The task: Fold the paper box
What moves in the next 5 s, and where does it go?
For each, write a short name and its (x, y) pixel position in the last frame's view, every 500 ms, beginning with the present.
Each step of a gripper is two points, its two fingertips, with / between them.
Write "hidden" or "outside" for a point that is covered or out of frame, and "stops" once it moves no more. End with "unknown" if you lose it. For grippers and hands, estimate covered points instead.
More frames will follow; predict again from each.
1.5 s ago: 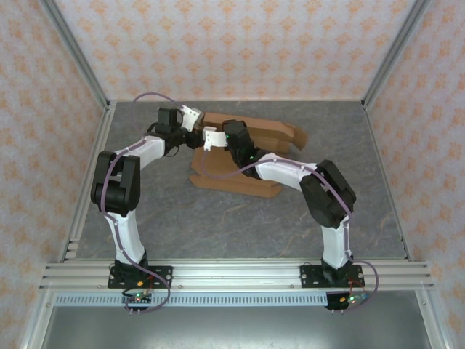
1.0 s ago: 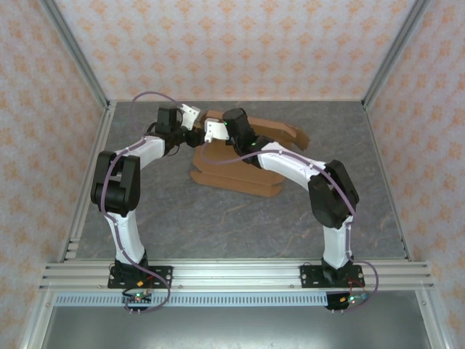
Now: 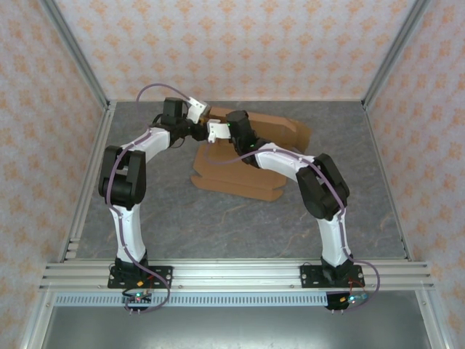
brown cardboard box: (246, 153) (246, 152) (246, 152) (246, 151) (246, 152) (246, 153) (246, 157) (247, 161) (247, 164) (240, 168) (240, 168)
robot's left gripper: (205, 122)/(214, 128) (206, 122)/(215, 127) (209, 121)/(216, 125) (208, 121)/(216, 124) (209, 120)/(213, 121) (210, 120)/(215, 121) (210, 120)/(211, 120) (211, 128)/(212, 128) (210, 130)/(211, 131) (204, 133)/(205, 133) (202, 133)/(207, 134)
robot's right gripper: (232, 116)/(232, 116) (233, 115)/(233, 115) (233, 113)/(233, 113) (232, 112)/(232, 112) (232, 113)/(232, 112) (232, 113)/(232, 113) (232, 114)/(232, 114) (233, 119)/(233, 118) (237, 127)/(237, 119) (242, 121)/(242, 119) (242, 119)/(242, 119)

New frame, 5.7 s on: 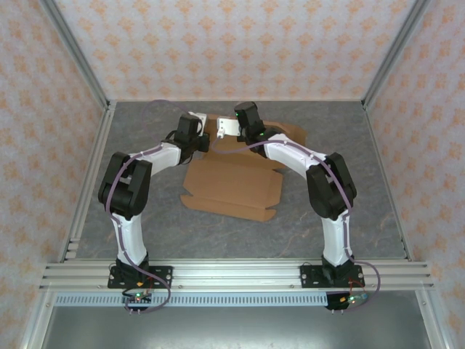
brown cardboard box: (240, 167) (240, 167) (239, 168) (239, 168) (239, 168) (239, 169) (239, 169) (237, 170) (236, 169) (230, 172) (226, 178)
robot's left gripper: (203, 137)/(205, 137) (203, 137)/(204, 137) (199, 137)/(207, 137) (192, 133)/(207, 134) (197, 140)/(206, 141) (202, 140)/(206, 140) (200, 140)/(209, 141) (191, 139)/(204, 140) (175, 143)/(190, 142) (169, 126)/(187, 124) (173, 136)/(190, 134)
robot's right gripper: (242, 119)/(242, 119) (241, 120)/(241, 120) (242, 120)/(242, 120) (242, 120)/(242, 120) (242, 120)/(242, 120) (243, 121)/(243, 120) (243, 121)/(243, 120) (243, 123)/(243, 122) (237, 125)/(237, 124) (225, 130)/(225, 130) (222, 133)/(222, 131)

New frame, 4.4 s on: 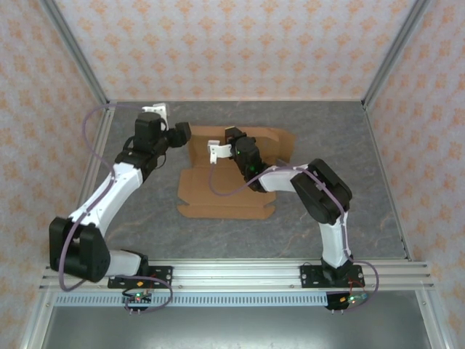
brown cardboard box: (231, 171) (227, 176) (222, 182) (219, 186) (219, 186) (219, 187) (219, 187) (219, 188) (219, 188) (220, 190) (222, 193)
robot's left gripper: (167, 128)/(185, 126) (173, 136)/(191, 134) (172, 139)/(189, 137) (171, 140)/(188, 138) (170, 141)/(187, 140) (167, 146)/(184, 144) (167, 147)/(184, 145) (167, 146)/(184, 145) (190, 132)/(207, 134) (197, 138)/(214, 143) (195, 141)/(211, 146)
robot's right gripper: (228, 129)/(228, 129) (222, 132)/(222, 130) (226, 137)/(226, 130) (241, 145)/(250, 130) (245, 152)/(256, 138) (248, 131)/(264, 123) (242, 143)/(256, 138) (243, 146)/(256, 141) (244, 148)/(256, 143) (246, 149)/(258, 144) (258, 146)/(274, 141)

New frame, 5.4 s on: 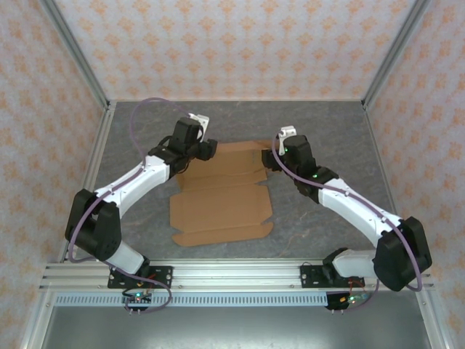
robot's left gripper: (194, 138)/(211, 143) (195, 134)/(209, 150) (204, 149)/(207, 163) (206, 146)/(207, 151) (206, 147)/(206, 148) stops
robot's right gripper: (266, 151)/(283, 148) (273, 147)/(290, 146) (274, 148)/(290, 147) (275, 148)/(291, 146) (275, 148)/(291, 147) (275, 146)/(292, 145) (284, 139)/(299, 141) (268, 139)/(277, 139) (265, 137)/(273, 136) (260, 144)/(269, 138) (257, 145)/(265, 138)

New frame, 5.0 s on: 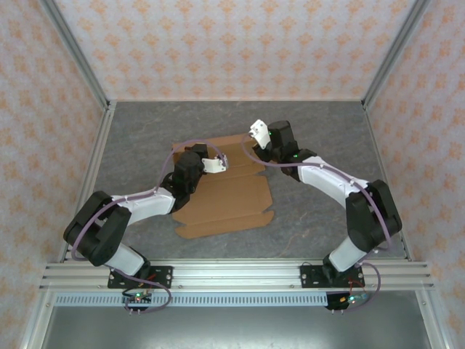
robot's right gripper: (257, 144)/(264, 138) (256, 141)/(260, 138) (249, 143)/(253, 142) (244, 142)/(248, 141) (257, 150)/(268, 148) (266, 158)/(278, 158) (266, 170)/(274, 173) (261, 165)/(266, 167) (256, 163)/(259, 164) (252, 163)/(255, 165) (247, 164)/(252, 166)

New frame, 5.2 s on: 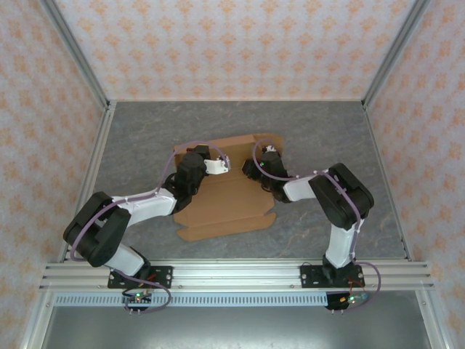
robot's right gripper: (245, 165)/(251, 168) (251, 164)/(258, 166) (281, 158)/(292, 160) (278, 151)/(289, 153) (277, 150)/(281, 150) (278, 154)/(279, 154) (277, 158)/(277, 158) (272, 160)/(272, 160) (263, 164)/(264, 164) (252, 166)/(257, 165) (252, 160)/(261, 158)

